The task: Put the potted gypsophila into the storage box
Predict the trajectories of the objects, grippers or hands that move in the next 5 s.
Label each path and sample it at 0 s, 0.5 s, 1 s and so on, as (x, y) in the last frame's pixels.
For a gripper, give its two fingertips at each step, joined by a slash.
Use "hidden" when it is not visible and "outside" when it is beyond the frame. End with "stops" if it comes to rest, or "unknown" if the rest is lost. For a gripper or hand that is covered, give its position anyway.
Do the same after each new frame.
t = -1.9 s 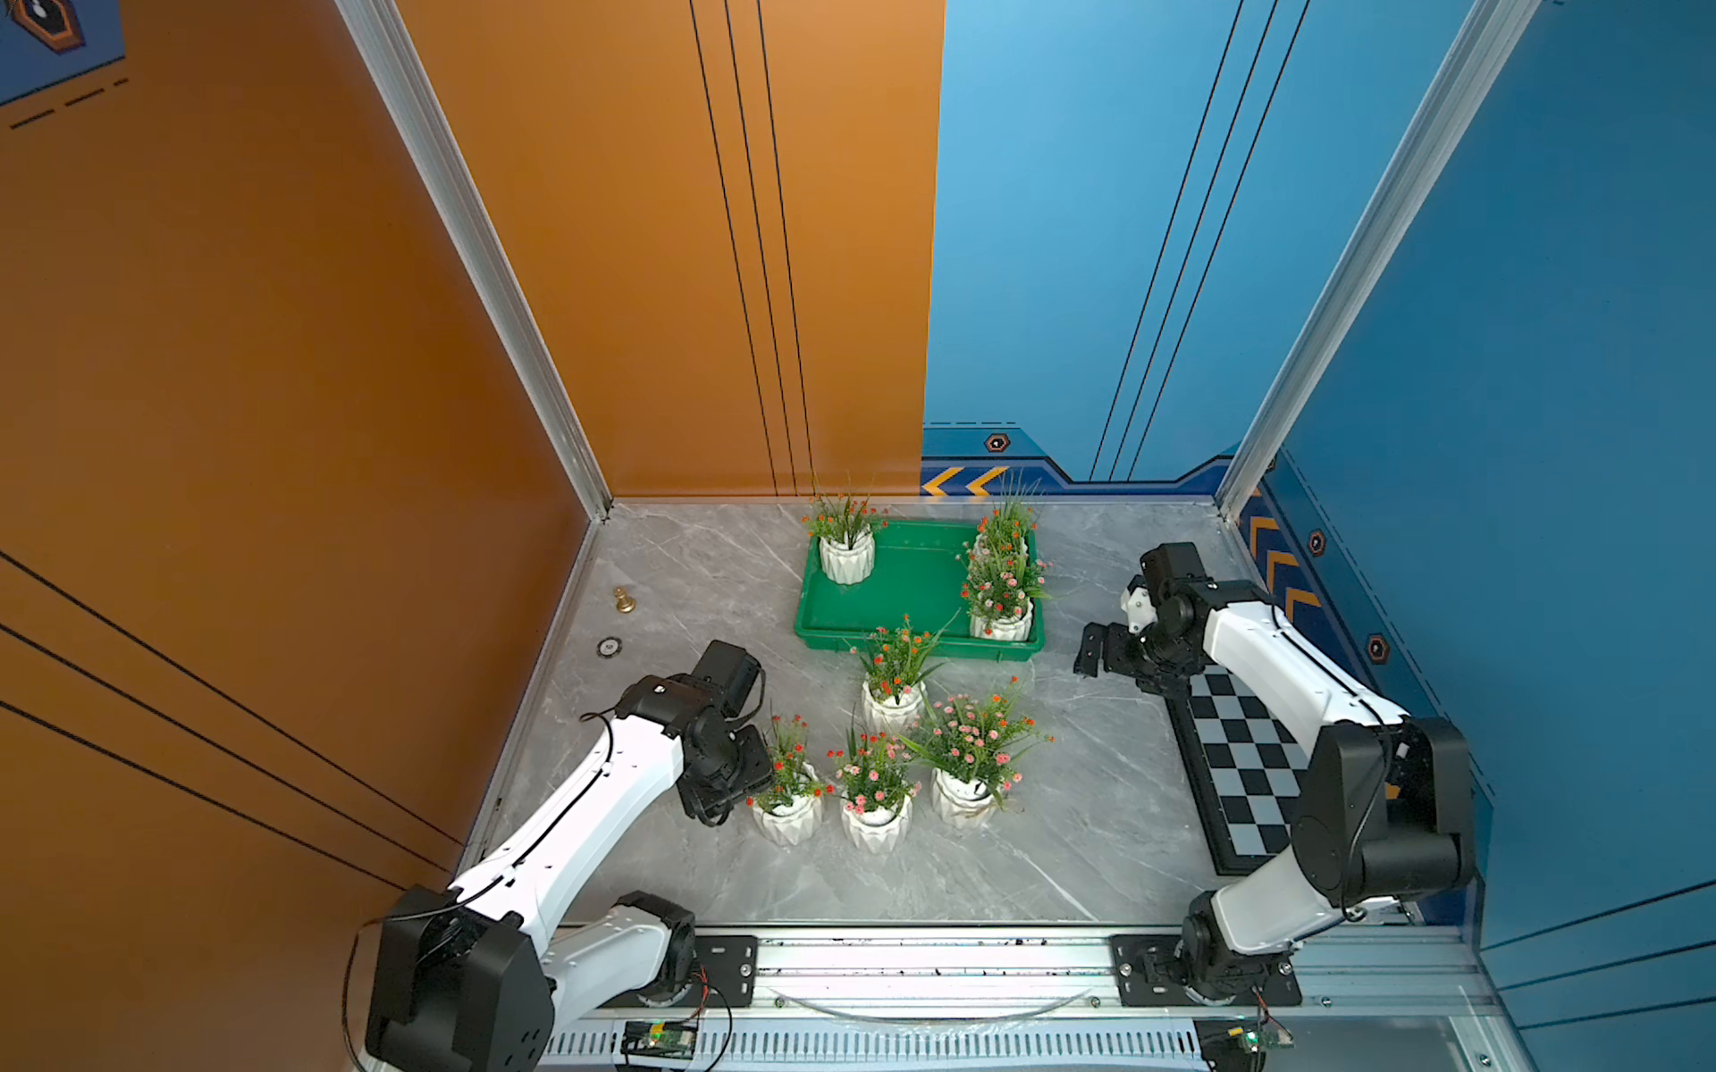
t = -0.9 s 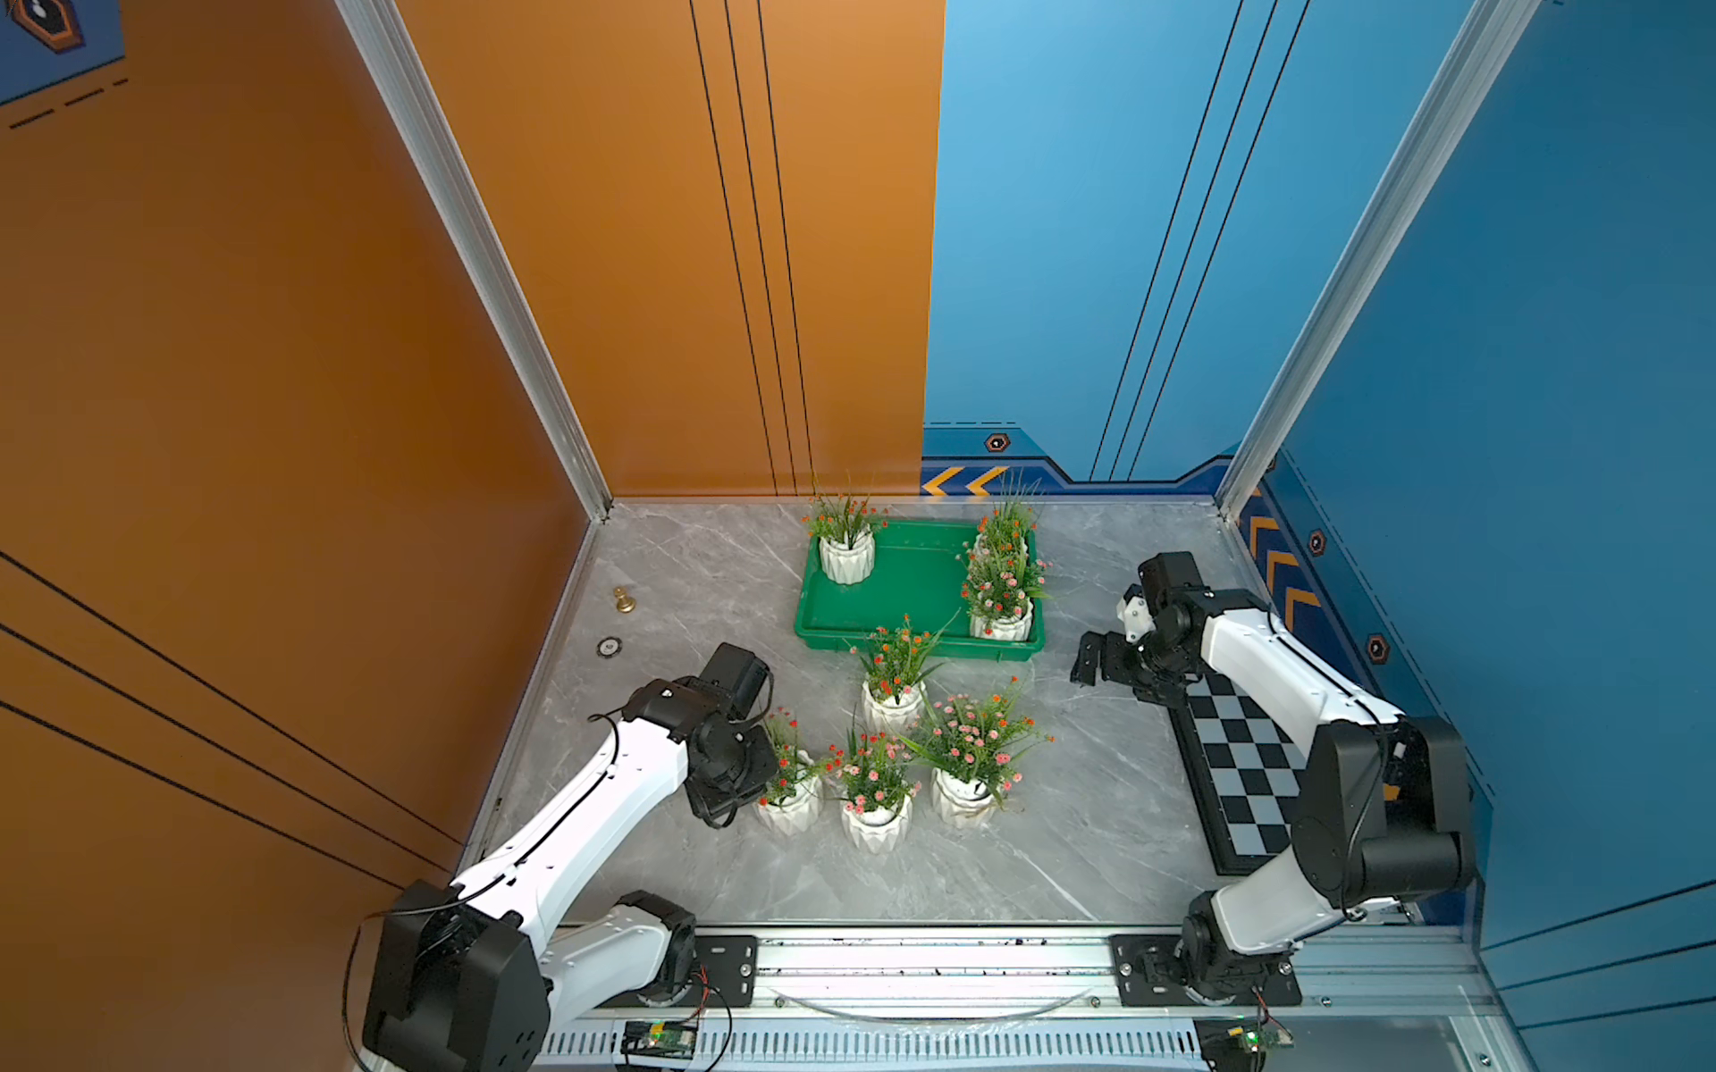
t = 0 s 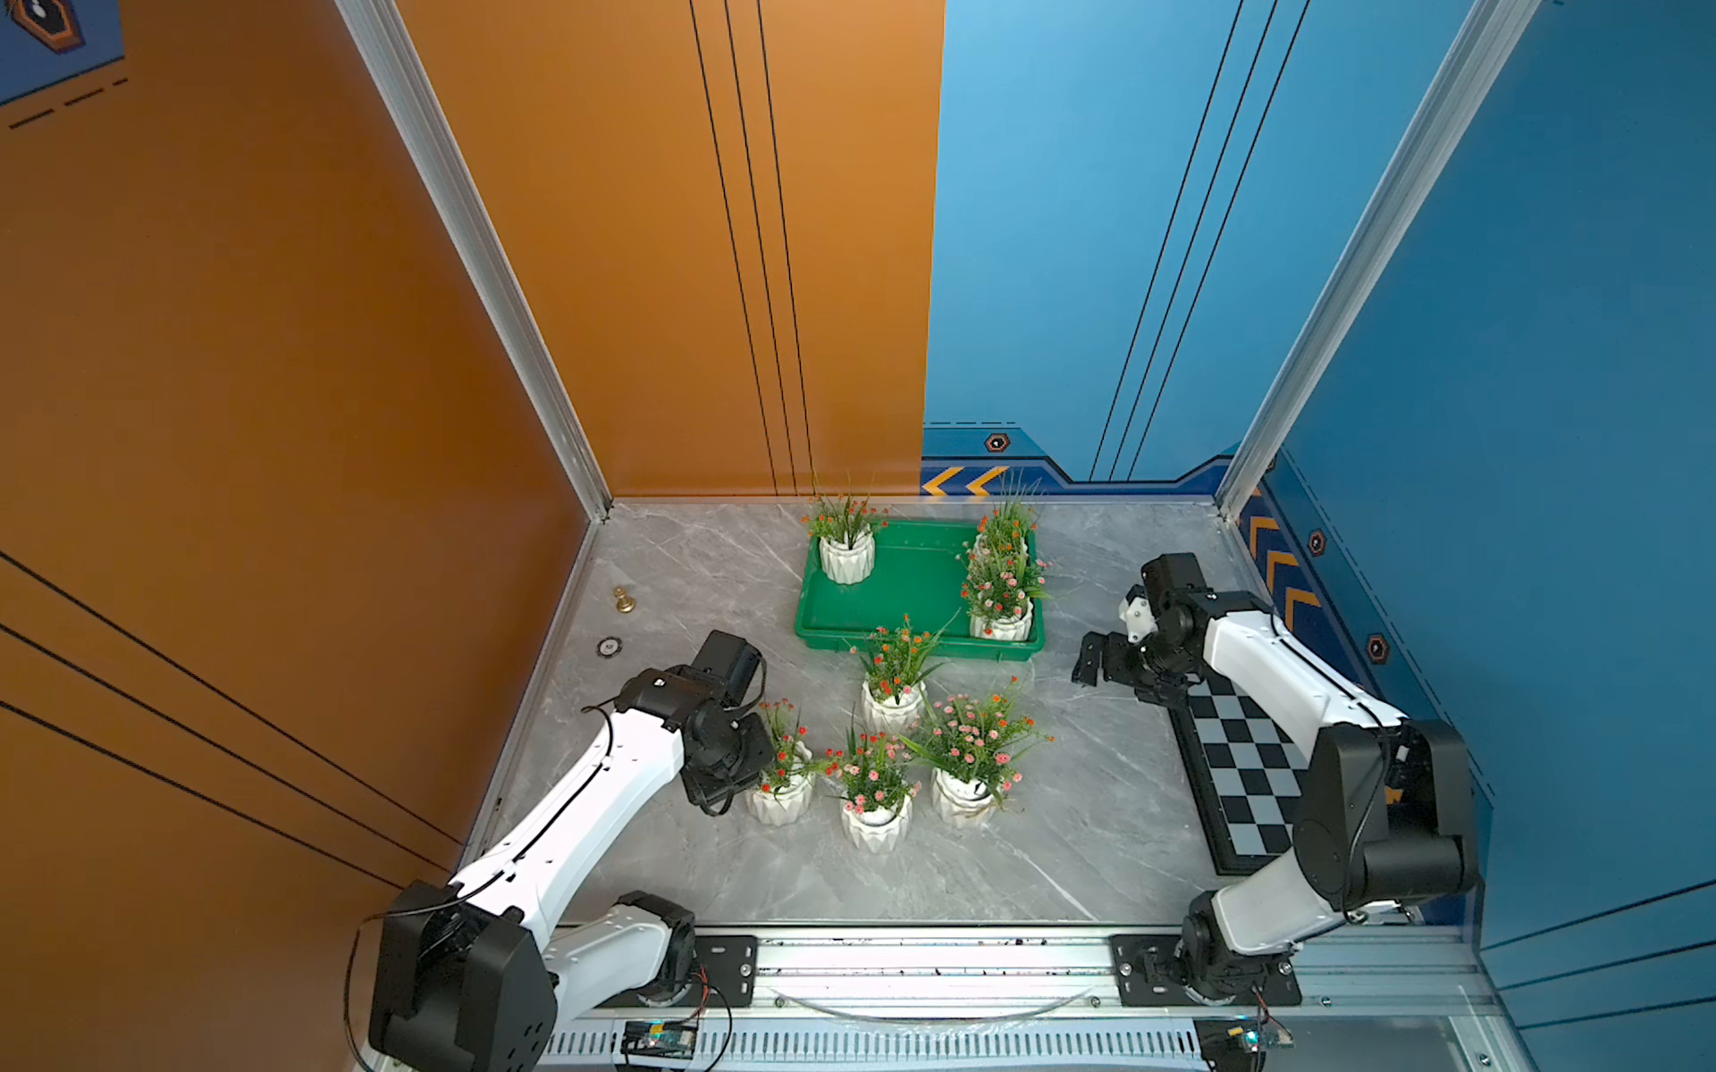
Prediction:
white pot with red-orange flowers: (780, 775) (771, 723) (780, 653) (797, 603) (825, 576) (839, 568) (845, 576) (842, 592) stops
robot's left gripper: (749, 782)/(755, 779) (743, 728)/(748, 725) (751, 659)/(757, 656) (772, 600)/(777, 597) (806, 568)/(811, 566) (816, 574)/(820, 572) (822, 577)/(826, 575) (819, 604)/(824, 602) stops
robot's right gripper: (1074, 678)/(1137, 697) (1064, 677)/(1124, 695) (1062, 670)/(1121, 687) (1060, 651)/(1118, 668) stops

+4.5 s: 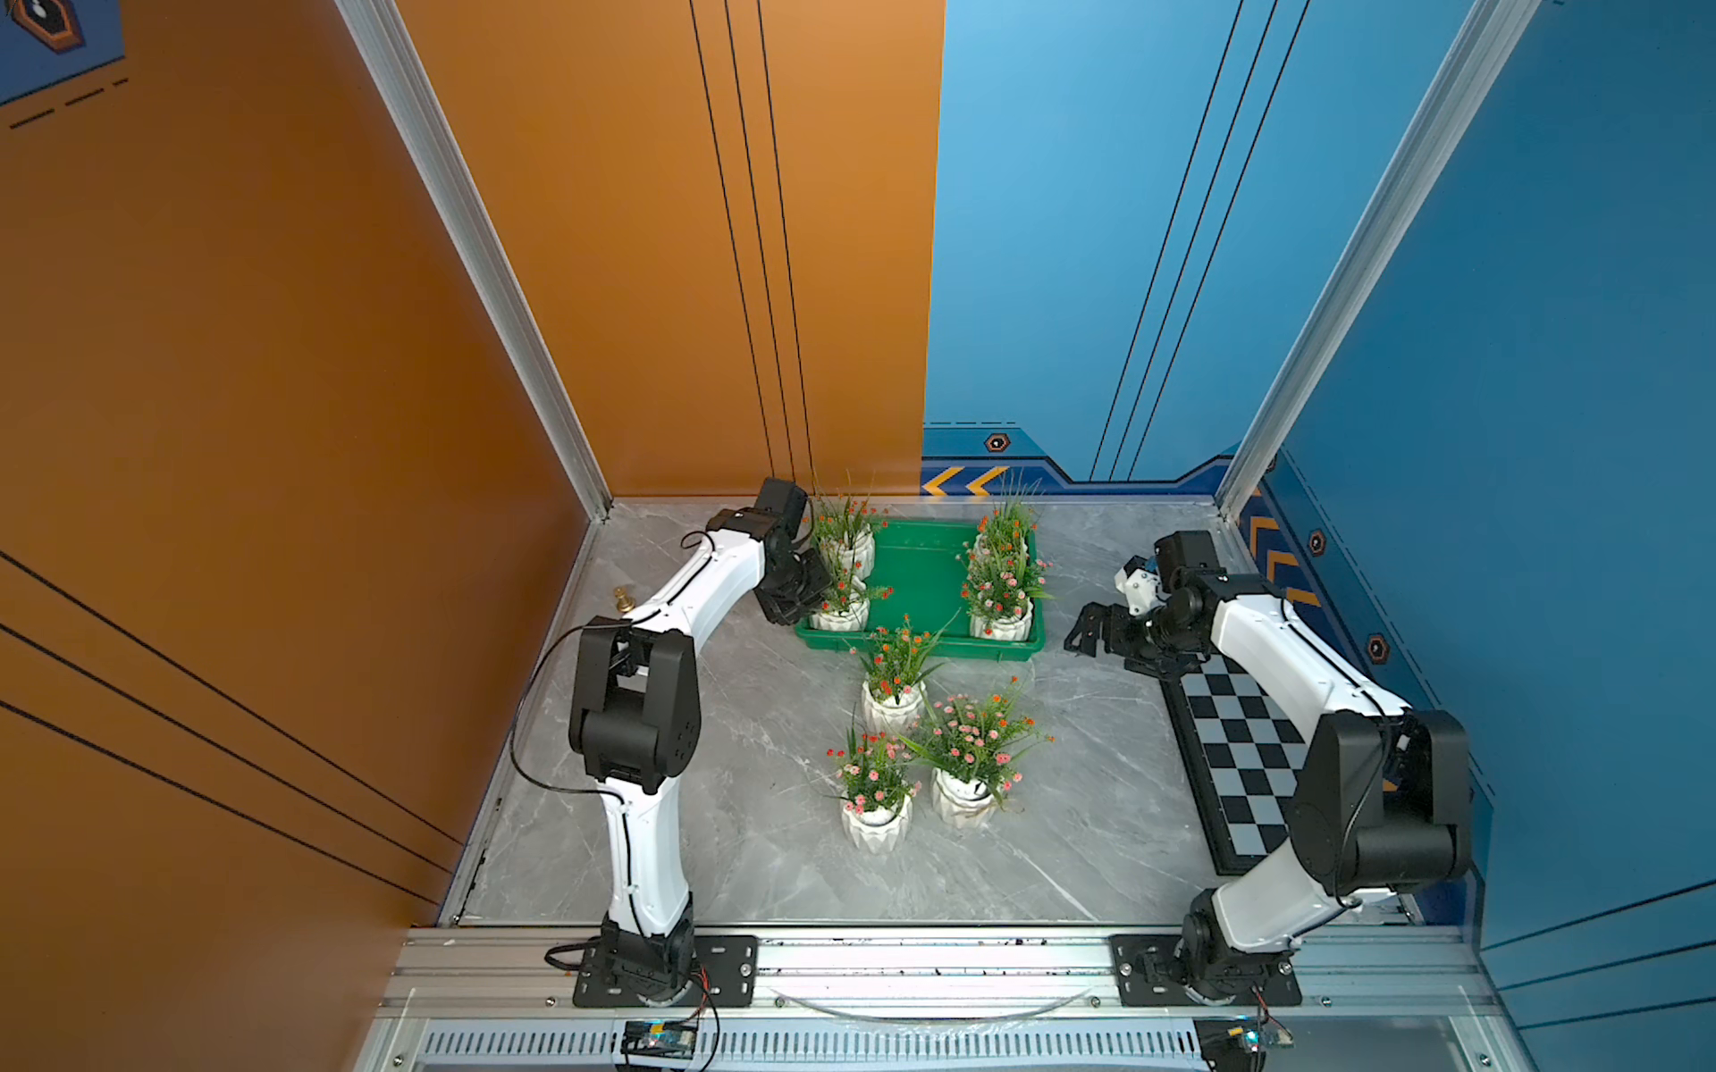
white pot with bushy pink flowers: (968, 758) (968, 758) (968, 758) (968, 758) (968, 758) (968, 758) (968, 758) (968, 758) (966, 758) (972, 750) (989, 724)
robot's left gripper: (816, 608)/(820, 606) (808, 609)/(818, 602) (797, 610)/(812, 600) (747, 623)/(802, 584) (716, 660)/(772, 617) (707, 675)/(764, 631) stops
robot's right gripper: (1066, 646)/(1123, 665) (1066, 646)/(1123, 666) (1066, 648)/(1123, 667) (1058, 669)/(1118, 685) (1027, 749)/(1092, 750) (997, 784)/(1056, 780) (991, 782)/(1027, 780) (990, 776)/(1011, 773) (995, 765)/(1002, 765) (1001, 761)/(1007, 760) (1019, 739)/(1025, 739)

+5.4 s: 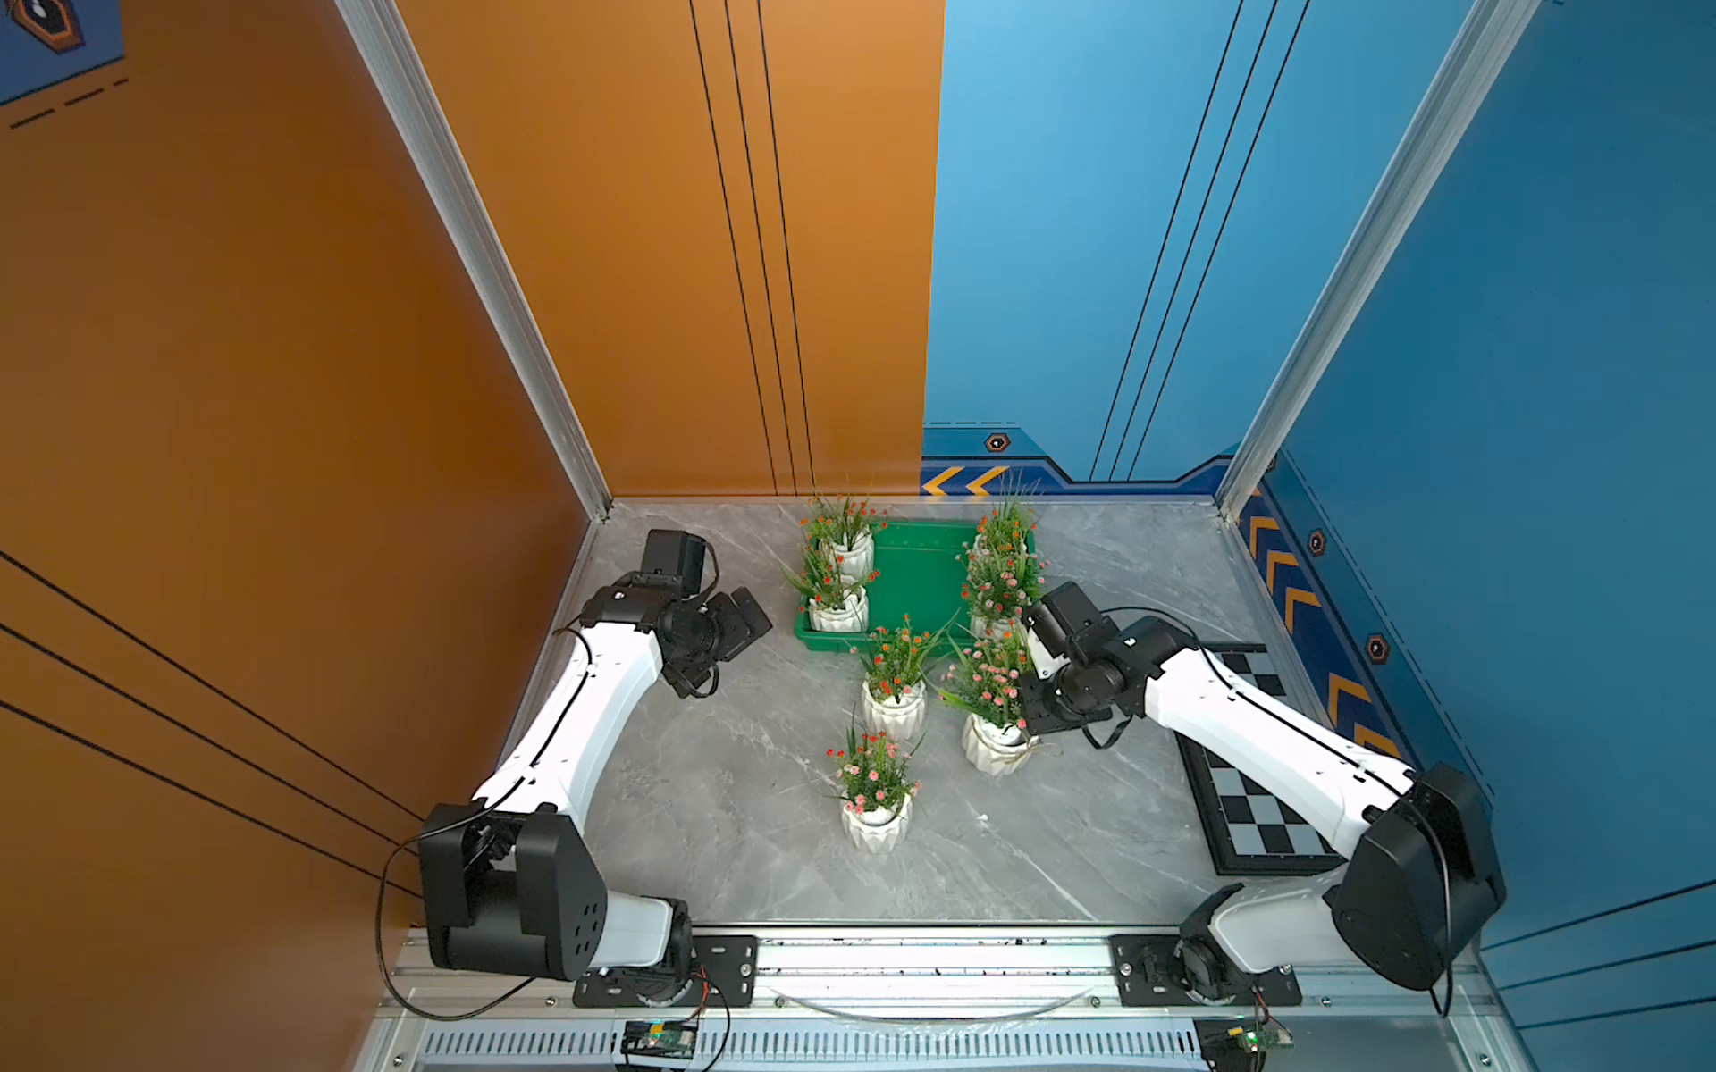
white pot with bushy pink flowers: (998, 705) (995, 665) (971, 600) (941, 561) (921, 546) (925, 571) (930, 576) stops
robot's right gripper: (1028, 717)/(1035, 716) (1027, 679)/(1033, 677) (1005, 612)/(1011, 611) (973, 569)/(979, 568) (948, 554)/(954, 553) (952, 575)/(957, 574) (959, 579)/(964, 578) (961, 596)/(967, 595) stops

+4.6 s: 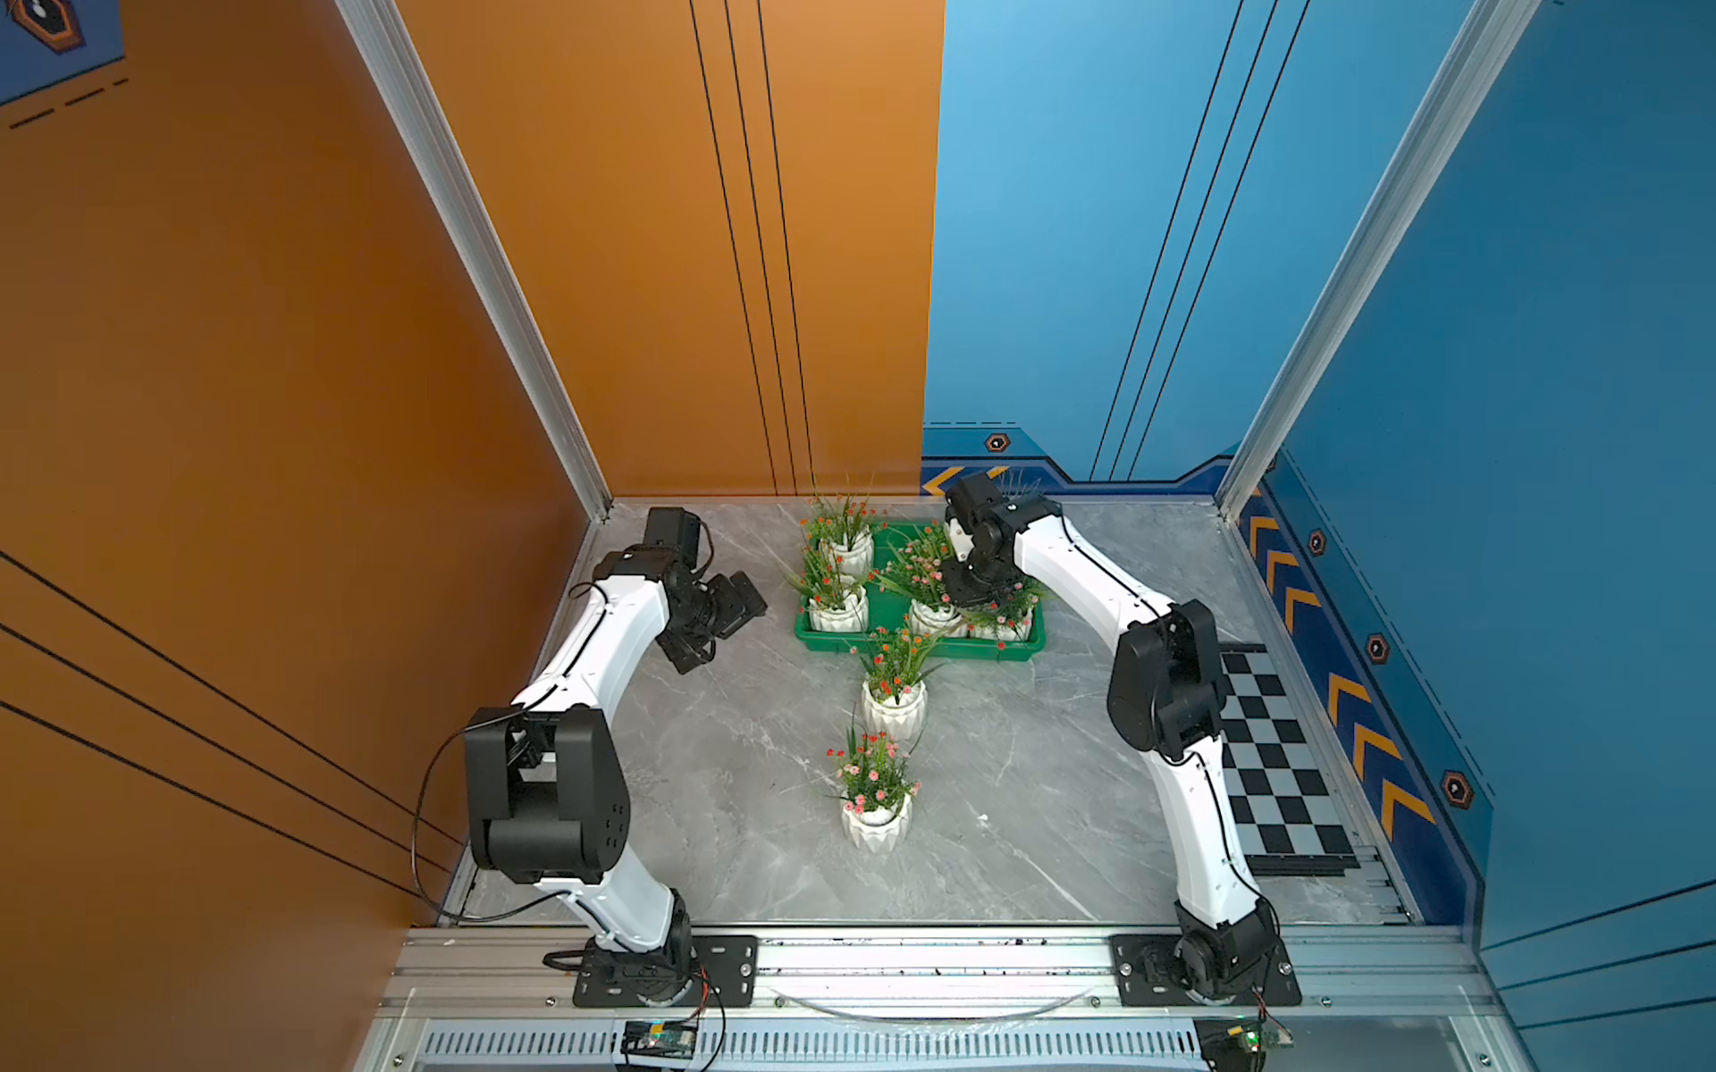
robot's left gripper: (710, 655)/(762, 613) (710, 654)/(762, 612) (707, 647)/(759, 604) (705, 649)/(758, 606) (736, 666)/(798, 637) (769, 711)/(836, 697) (788, 709)/(853, 693) (801, 697)/(859, 680) (818, 691)/(869, 676) (834, 694)/(877, 682) (848, 695)/(876, 687)
robot's right gripper: (958, 601)/(970, 599) (967, 596)/(983, 593) (971, 582)/(989, 578) (987, 554)/(1023, 551) (1064, 601)/(1133, 609) (1093, 664)/(1162, 680) (1103, 666)/(1170, 686) (1095, 663)/(1160, 684) stops

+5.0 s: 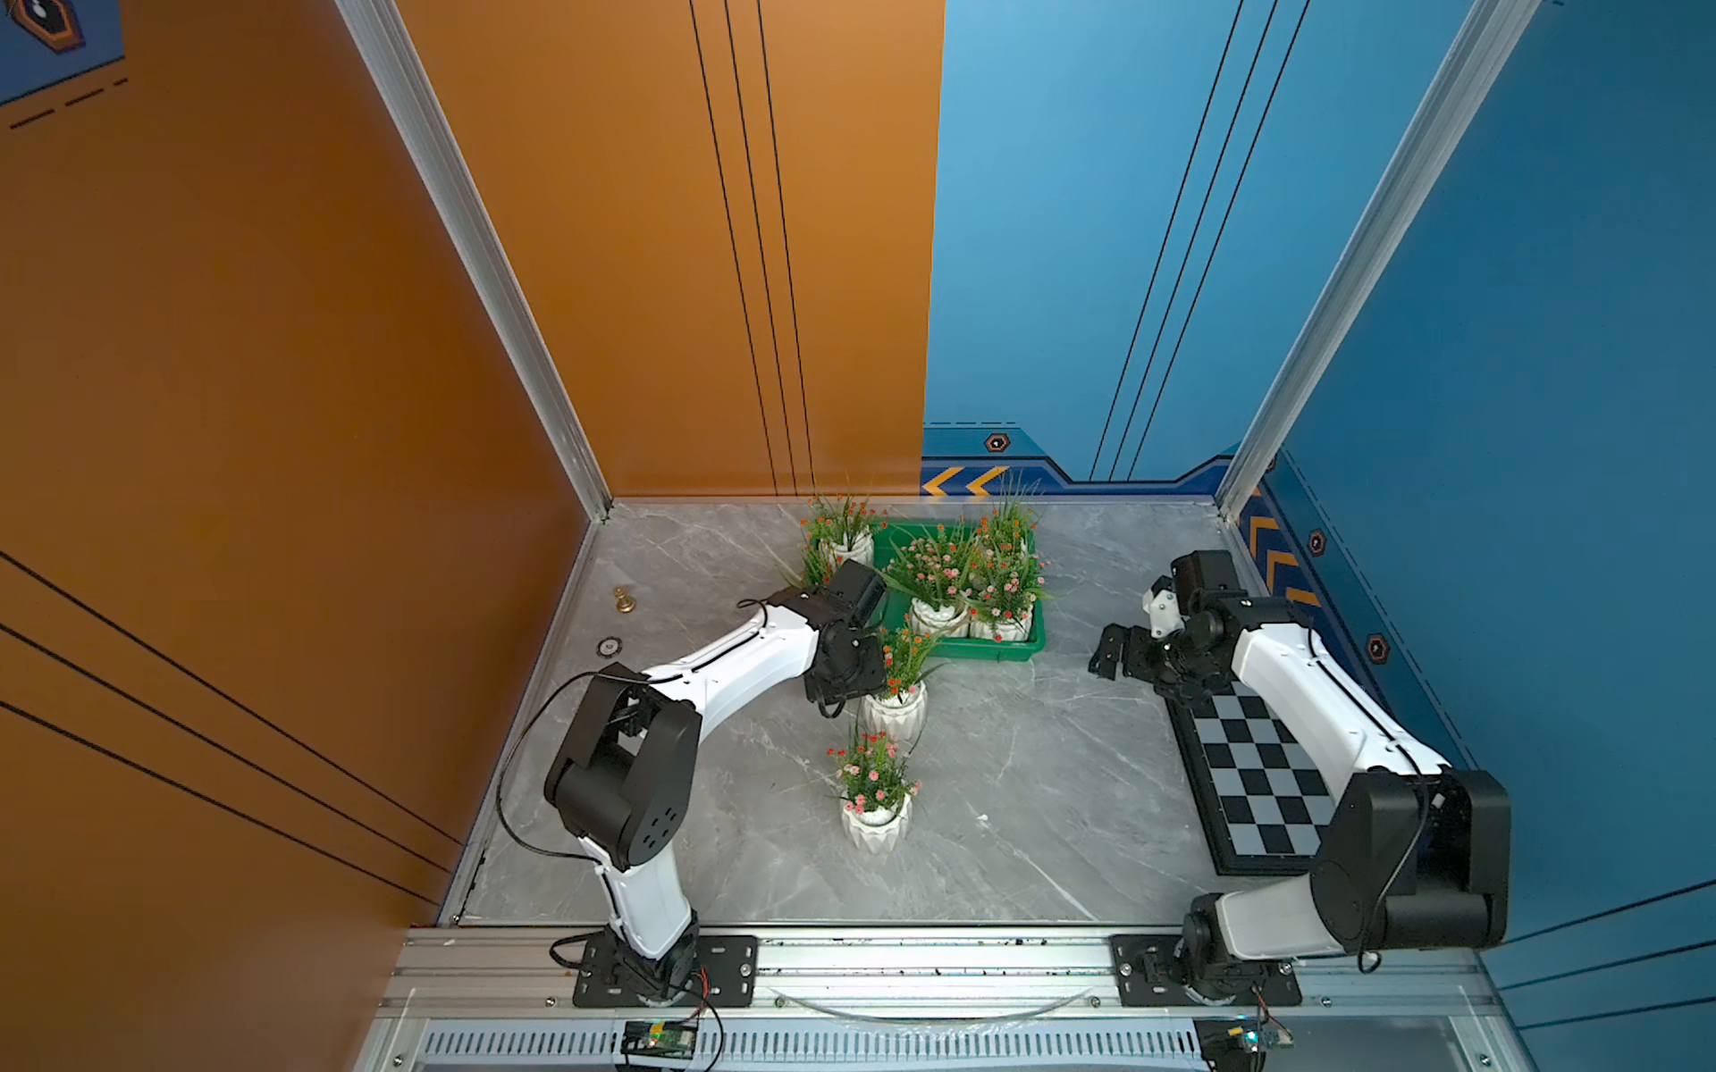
white pot with orange flowers: (896, 683) (896, 683) (900, 679) (887, 660) (872, 630) (876, 576) (880, 523) (893, 497) (915, 513) (928, 529) (934, 534)
robot's left gripper: (848, 695)/(876, 687) (863, 688)/(879, 684) (871, 685)/(877, 684) (859, 683)/(865, 682) (833, 637)/(839, 637) (827, 561)/(834, 561) (851, 510)/(858, 510) (858, 505)/(864, 504) (894, 524)/(899, 523) (907, 541)/(912, 541) (913, 545)/(918, 544)
robot's right gripper: (1091, 668)/(1154, 690) (1091, 665)/(1154, 687) (1092, 669)/(1155, 691) (1093, 668)/(1156, 691) (1093, 668)/(1156, 691) (1091, 642)/(1151, 665) (1082, 610)/(1140, 632) stops

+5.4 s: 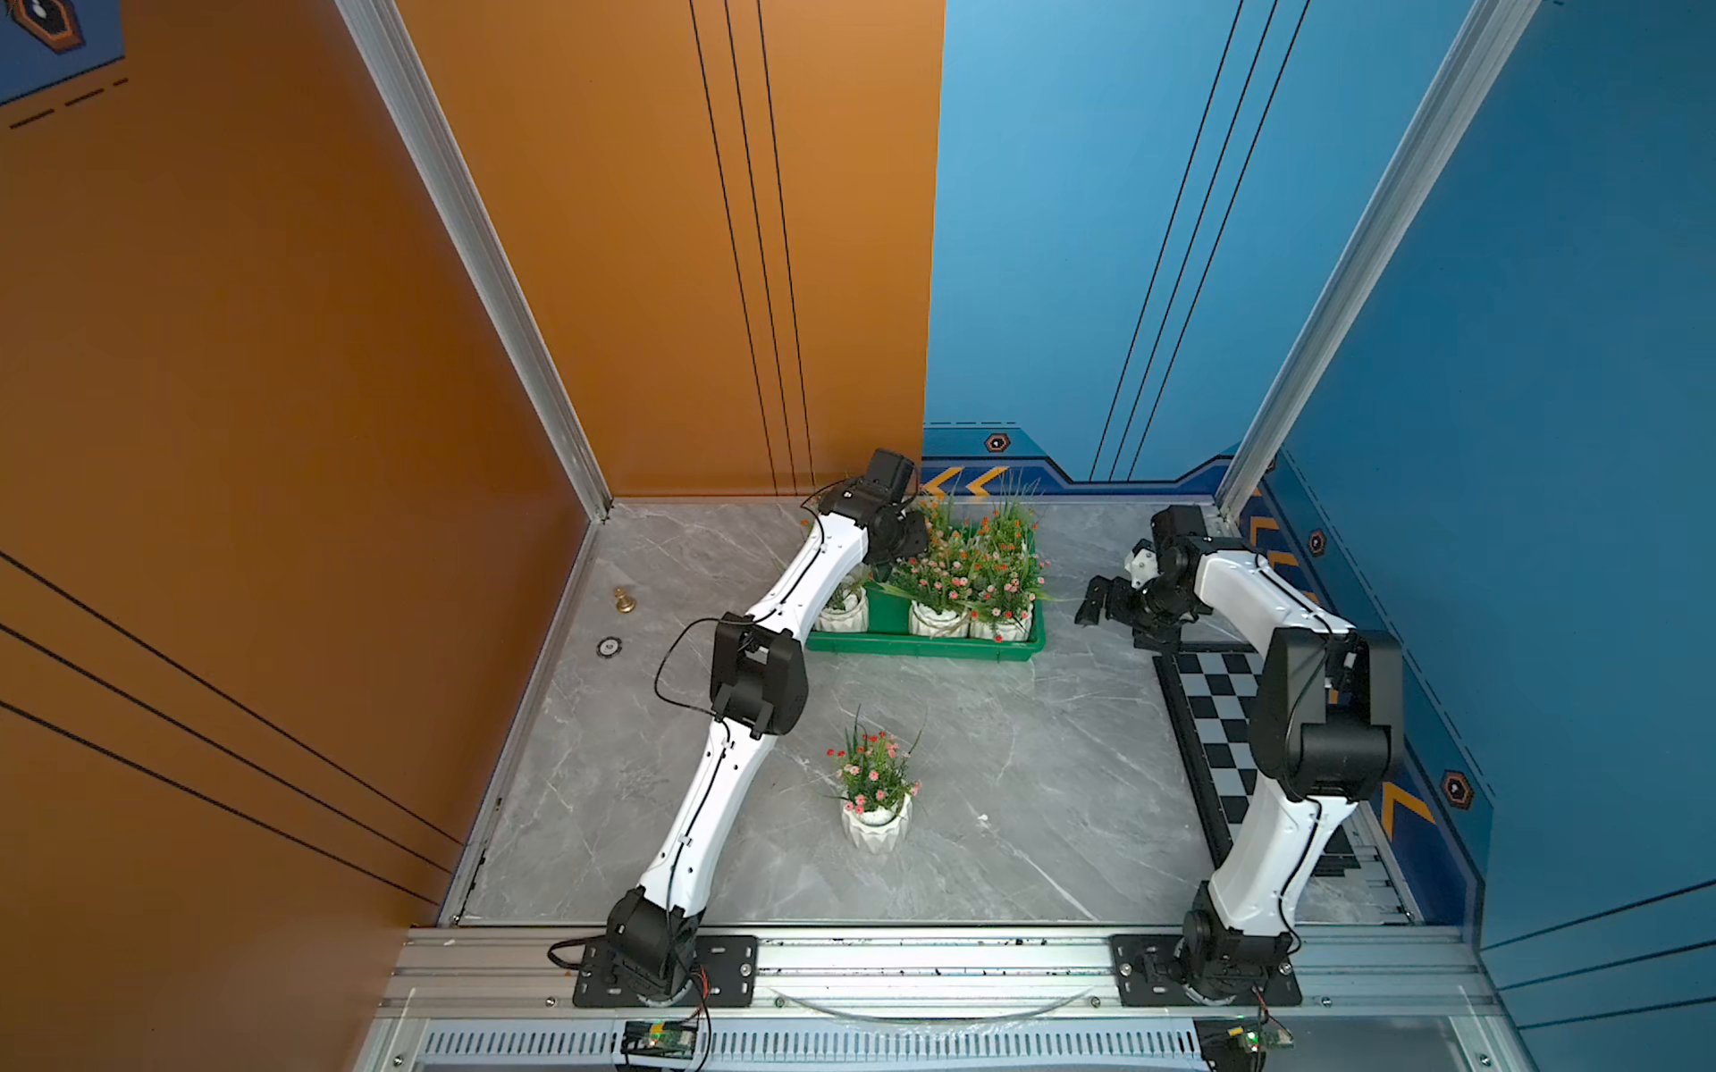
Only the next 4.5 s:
robot's left gripper: (913, 550)/(918, 549) (913, 546)/(931, 543) (892, 543)/(933, 535) (876, 516)/(929, 508) (837, 516)/(903, 508) (752, 569)/(822, 554) (705, 638)/(775, 613) (701, 680)/(769, 652) (697, 686)/(764, 656) (692, 695)/(758, 664)
robot's right gripper: (1078, 620)/(1133, 643) (1077, 622)/(1133, 645) (1076, 621)/(1132, 644) (1073, 612)/(1131, 634) (1040, 634)/(1103, 645) (965, 700)/(1026, 693) (929, 767)/(985, 749) (909, 795)/(954, 777) (897, 798)/(931, 783) (897, 791)/(914, 784)

